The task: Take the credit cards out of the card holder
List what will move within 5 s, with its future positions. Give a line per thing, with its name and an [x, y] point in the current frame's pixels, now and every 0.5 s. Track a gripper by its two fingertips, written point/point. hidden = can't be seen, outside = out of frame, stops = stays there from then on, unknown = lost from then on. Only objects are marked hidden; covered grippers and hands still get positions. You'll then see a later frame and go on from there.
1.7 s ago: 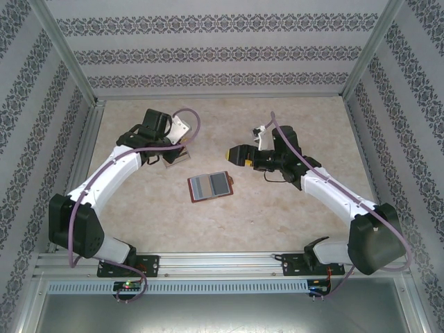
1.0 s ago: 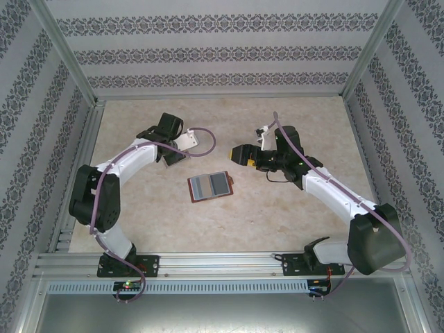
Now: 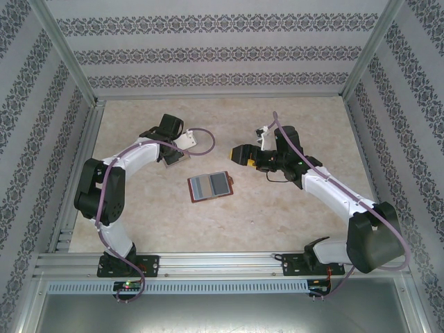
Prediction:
robot's left gripper: [174, 150]/[175, 152] [170, 143]/[176, 151] [171, 153]/[183, 154] [186, 188]/[195, 181] [196, 188]/[204, 181] [196, 187]/[204, 180] [194, 187]/[202, 181] [191, 187]/[201, 182] [191, 190]/[201, 184] [196, 190]/[206, 184] [204, 186]/[216, 180]
robot's right gripper: [230, 156]/[244, 161] [229, 156]/[243, 161] [211, 175]/[229, 177] [214, 185]/[233, 186] [214, 188]/[233, 189] [217, 188]/[231, 189] [221, 190]/[227, 191] stops

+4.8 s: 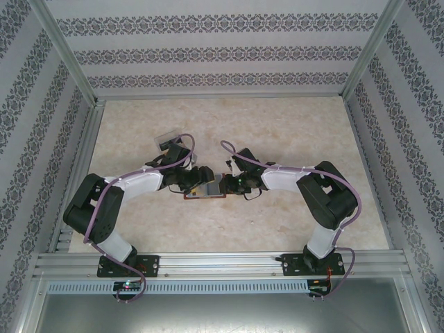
robot's left gripper: [201, 187]/[214, 180] [212, 185]/[223, 178] [197, 174]/[204, 169] [192, 185]/[192, 185] [191, 191]/[191, 191] [191, 191]/[191, 191] [191, 191]/[192, 191] [191, 191]/[192, 191] [190, 186]/[193, 185] [199, 187]/[199, 187] [199, 188]/[199, 188]
robot's right gripper: [221, 190]/[226, 191] [222, 189]/[228, 190] [225, 181]/[231, 181] [210, 181]/[214, 182] [208, 186]/[211, 187] [206, 186]/[209, 187] [207, 186]/[207, 186] [213, 185]/[213, 185] stops

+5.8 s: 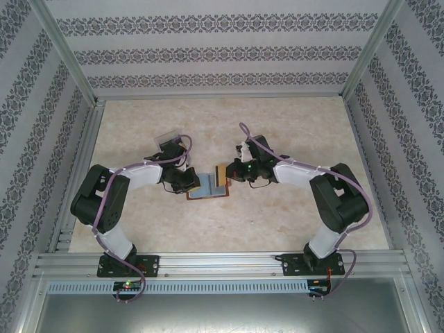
gold credit card: [222, 176] [214, 157] [192, 149] hidden hidden hidden hidden hidden hidden [175, 152] [175, 152]
robot's left gripper: [198, 187]/[199, 187] [168, 156]/[188, 145] [119, 162]/[140, 147] [106, 178]/[128, 162] [102, 184]/[125, 167] [101, 185]/[124, 168] [101, 185]/[124, 168] [101, 186]/[124, 169] [103, 187]/[127, 171] [127, 178]/[148, 168] [166, 185]/[170, 182]
robot's right gripper: [225, 175]/[225, 175] [224, 160]/[225, 160] [195, 150]/[195, 150] [185, 150]/[185, 149] [182, 151]/[181, 151] [179, 153]/[179, 152] [179, 154]/[178, 151] [177, 151]/[175, 146] [182, 146]/[188, 123] [200, 128]/[223, 116] [210, 166]/[231, 164]

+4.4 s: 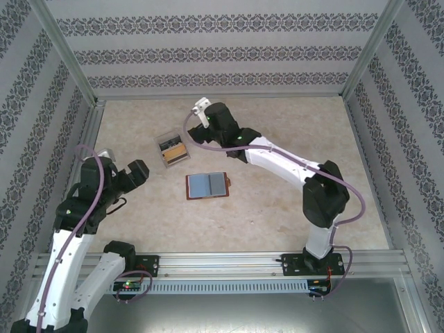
robot's left gripper: [120, 179]/[143, 167] [160, 185]/[167, 181] [183, 189]/[183, 189] [189, 195]/[189, 195] [190, 187]/[190, 187] [201, 191]/[201, 191] [200, 192]/[200, 192] [200, 192]/[200, 192] [200, 192]/[200, 192] [195, 191]/[195, 191] [186, 185]/[186, 185]
robot's right gripper: [195, 127]/[216, 112] [212, 158]/[233, 156] [203, 182]/[223, 182] [211, 185]/[224, 185] [217, 188]/[231, 188] [219, 187]/[233, 186] [218, 187]/[231, 187] [212, 185]/[226, 186] [205, 179]/[217, 182] [199, 179]/[210, 183] [197, 179]/[207, 183]

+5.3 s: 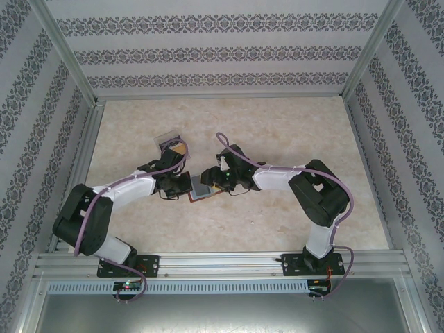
robot's left gripper: [190, 189]/[190, 189] [193, 188]/[195, 187] [193, 191]/[198, 188] [194, 191]/[200, 188] [195, 188]/[205, 183] [198, 183]/[210, 178] [198, 184]/[210, 178] [195, 181]/[201, 179] [194, 184]/[197, 183] [196, 186]/[199, 185] [198, 186]/[200, 185]
robot's right gripper: [201, 182]/[211, 186] [216, 181]/[225, 182] [222, 188]/[227, 188] [221, 188]/[226, 188] [220, 188]/[225, 188] [220, 188]/[225, 188] [226, 183]/[235, 184] [221, 178]/[227, 179] [214, 180]/[218, 180] [219, 182]/[223, 182] [218, 183]/[222, 184]

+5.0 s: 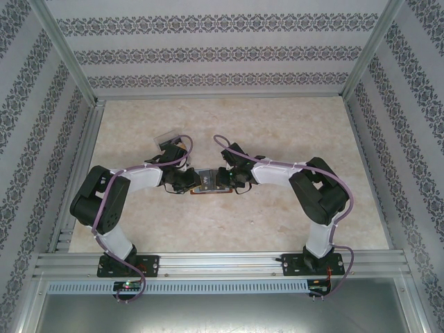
black VIP card: [205, 180] [206, 180] [206, 180] [208, 179] [214, 175] [221, 163] [217, 150] [213, 147] [210, 148] [193, 146] [179, 143]
robot's left gripper: [198, 186]/[200, 185] [198, 186]/[201, 185] [198, 186]/[201, 185] [199, 186]/[200, 185] [199, 186]/[200, 185] [198, 171]/[204, 168] [207, 153]/[211, 149] [210, 150]/[210, 149] [208, 151]/[208, 151] [189, 147]/[189, 147] [175, 141]/[175, 141]
robot's right gripper: [218, 183]/[222, 184] [215, 182]/[219, 183] [213, 183]/[217, 184] [212, 181]/[213, 182] [221, 179]/[222, 180] [229, 166]/[229, 166] [223, 152]/[223, 152] [221, 151]/[221, 152] [219, 149]/[227, 160] [225, 151]/[236, 160] [230, 156]/[243, 161]

